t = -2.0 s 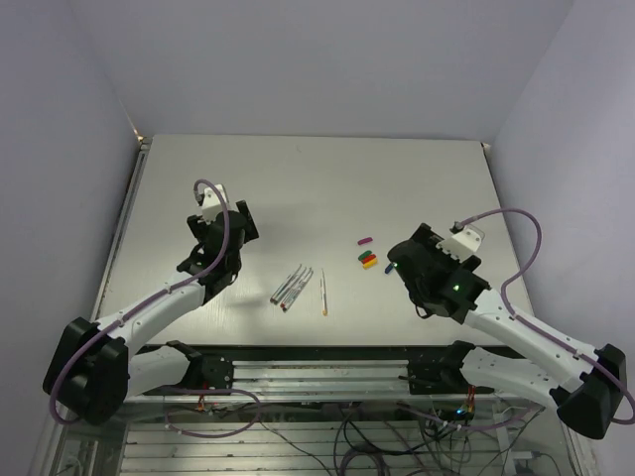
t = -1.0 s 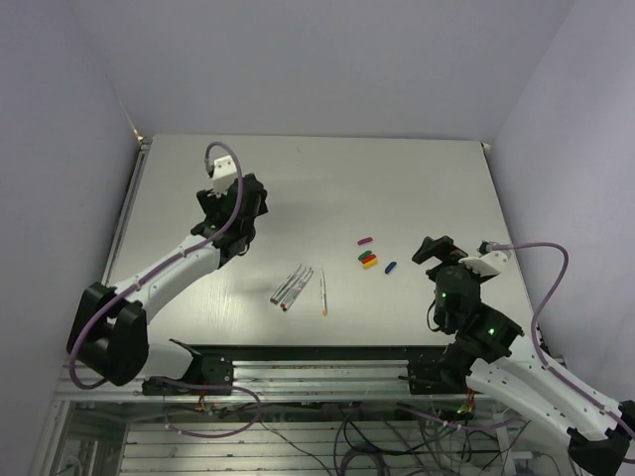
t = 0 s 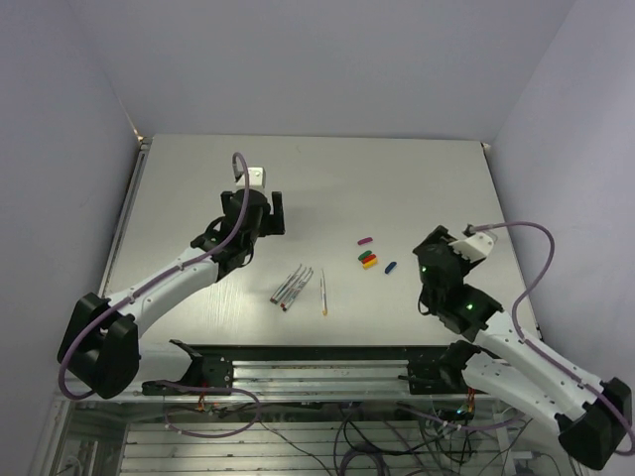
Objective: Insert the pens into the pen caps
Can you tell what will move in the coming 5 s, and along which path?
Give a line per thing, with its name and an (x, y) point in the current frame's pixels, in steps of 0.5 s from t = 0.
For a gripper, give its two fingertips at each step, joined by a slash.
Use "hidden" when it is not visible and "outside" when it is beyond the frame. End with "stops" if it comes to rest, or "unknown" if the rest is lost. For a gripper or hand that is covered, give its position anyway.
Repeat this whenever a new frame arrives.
robot's left gripper: (247, 213)/(278, 214) (253, 221)/(284, 225) (253, 245)/(283, 249) (267, 260)/(291, 266) (270, 269)/(291, 275) (270, 272)/(290, 279) (271, 277)/(289, 283) (271, 279)/(290, 285) (268, 272)/(287, 276) (261, 270)/(279, 273) (262, 276)/(276, 279)
robot's right gripper: (432, 234)/(454, 248) (429, 226)/(448, 238) (418, 217)/(436, 228) (418, 219)/(433, 228) (418, 222)/(432, 231) (416, 223)/(431, 232) (415, 225)/(429, 234) (413, 227)/(428, 236) (411, 229)/(425, 238) stops

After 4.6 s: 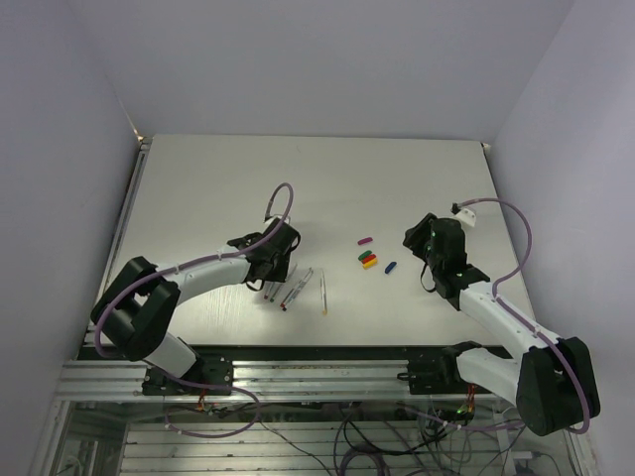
white pen with magenta end: (277, 279) (276, 279) (275, 279) (271, 277) (262, 264) (260, 256) stops
robot's left gripper: (261, 271)/(279, 274) (262, 277)/(276, 280) (268, 283)/(271, 283) (269, 281)/(269, 281) (255, 262)/(255, 262) (256, 257)/(256, 257) (257, 258)/(257, 258) stops
robot's right gripper: (409, 231)/(422, 239) (408, 232)/(421, 240) (405, 233)/(418, 240) (395, 232)/(401, 234) (359, 232)/(374, 237) (359, 238)/(371, 243) (358, 235)/(369, 240) (359, 237)/(371, 243) (361, 236)/(370, 241) stops

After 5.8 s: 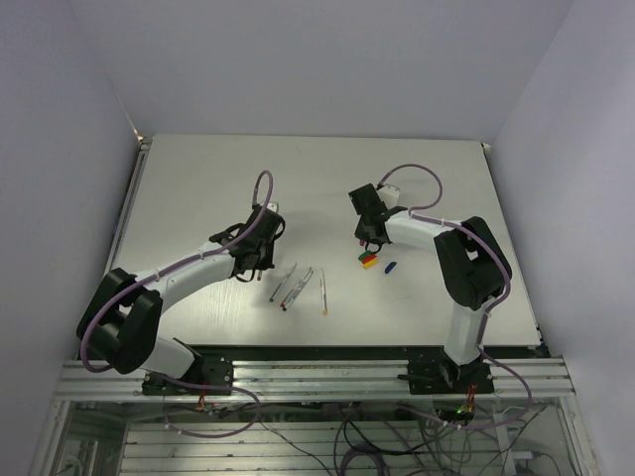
white pen with magenta end: (264, 257) (269, 247) (292, 224) (319, 210) (332, 213) (346, 215) stops
magenta pen cap: (362, 239) (362, 236) (370, 219) (375, 199) (370, 188) (366, 177) (361, 178) (356, 181) (353, 183) (355, 178) (355, 176)
robot's left gripper: (263, 260)/(263, 260) (265, 257)/(265, 257) (285, 230)/(285, 230) (330, 210)/(330, 210) (347, 223)/(347, 223) stops
robot's right gripper: (364, 237)/(366, 238) (364, 236)/(365, 236) (371, 208)/(373, 209) (381, 187)/(382, 187) (377, 168)/(378, 168) (370, 166)/(371, 166) (364, 169)/(365, 169) (358, 173)/(360, 173) (356, 175)/(357, 175) (357, 167)/(359, 167) (357, 168)/(359, 167)

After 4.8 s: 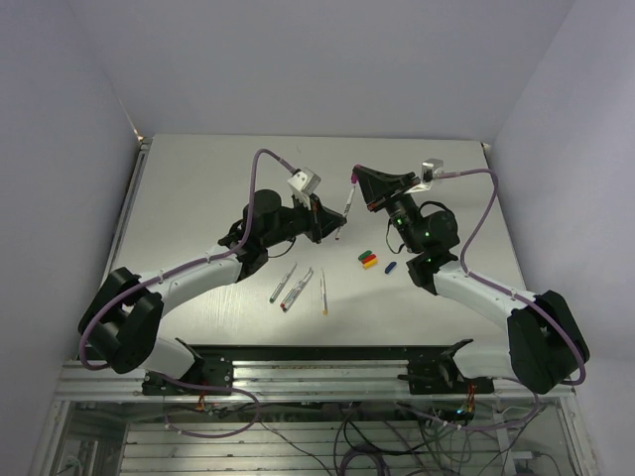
white pen with magenta end: (346, 211) (346, 211) (345, 211) (343, 212) (339, 216) (334, 216) (324, 210) (315, 205) (298, 193) (286, 195) (282, 203)
magenta pen cap: (355, 176) (355, 176) (353, 177) (350, 182) (344, 191) (337, 192) (327, 186) (317, 181) (300, 171) hidden hidden
robot's left gripper: (345, 220)/(345, 220) (344, 219)/(344, 219) (344, 219)/(344, 219) (343, 219)/(343, 219) (339, 219)/(339, 219) (334, 219)/(334, 219) (328, 222)/(328, 222) (316, 199)/(316, 199) (300, 191)/(300, 191) (286, 205)/(286, 205) (282, 209)/(286, 209)
robot's right gripper: (358, 167)/(359, 167) (356, 169)/(358, 168) (356, 170)/(357, 169) (354, 175)/(355, 175) (345, 185)/(346, 185) (339, 190)/(340, 189) (333, 194)/(334, 193) (336, 180)/(352, 177) (370, 172)/(395, 175) (377, 189)/(399, 194) (379, 194)/(399, 199)

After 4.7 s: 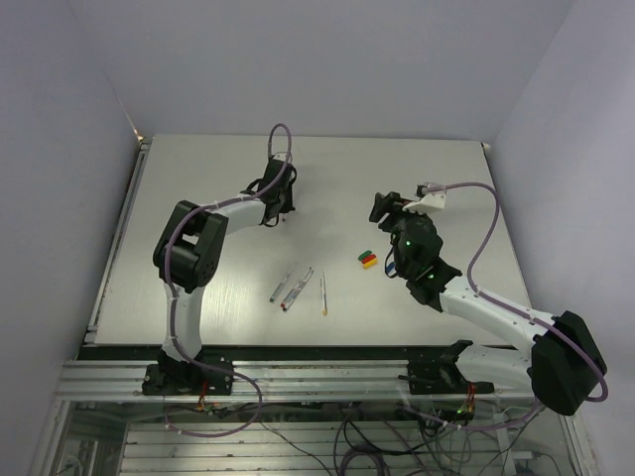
white pen with green end: (283, 283) (283, 283) (283, 283) (283, 283) (283, 283) (283, 283) (283, 283) (282, 278) (282, 271) (285, 261) (284, 257)
robot's left gripper: (286, 204)/(286, 204) (279, 208)/(289, 208) (271, 209)/(293, 208) (263, 217)/(287, 219) (259, 255)/(282, 260) (269, 272)/(286, 277) (271, 281)/(287, 286) (275, 288)/(275, 288) (275, 287)/(275, 287) (285, 267)/(285, 267) (282, 265)/(282, 265)
robot's right gripper: (379, 193)/(400, 198) (378, 195)/(398, 200) (379, 196)/(397, 200) (394, 196)/(415, 205) (397, 209)/(415, 219) (396, 214)/(413, 224) (393, 215)/(410, 224) (391, 217)/(407, 226) (386, 223)/(401, 230) (366, 233)/(381, 238) (356, 243)/(371, 249)

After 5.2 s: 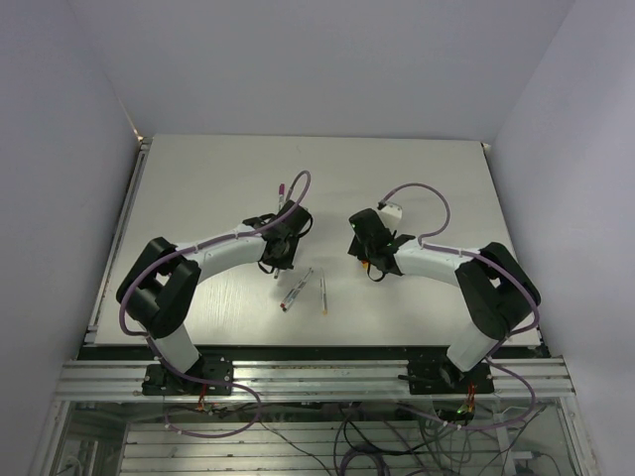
white pen with green end: (284, 257) (283, 256) (283, 256) (283, 256) (290, 249) (307, 230) (323, 210) (343, 207) (354, 211) (357, 214) (360, 216)
green pen cap: hidden hidden hidden hidden hidden hidden (375, 198) (379, 187) (377, 179) (373, 179) (370, 181)
robot's left gripper: (281, 265)/(281, 265) (281, 263)/(281, 263) (280, 263)/(280, 263) (281, 264)/(281, 264) (281, 264)/(281, 264) (285, 258)/(285, 258) (312, 225)/(312, 225) (345, 219)/(346, 219) (355, 226)/(355, 226) stops
robot's right gripper: (355, 247)/(370, 252) (353, 248)/(368, 253) (357, 250)/(365, 253) (359, 252)/(366, 254) (361, 250)/(364, 251) (361, 248)/(364, 249) (369, 196)/(372, 197) (382, 178)/(385, 178) (381, 171)/(385, 171) (374, 174)/(377, 173) (371, 175)/(374, 174)

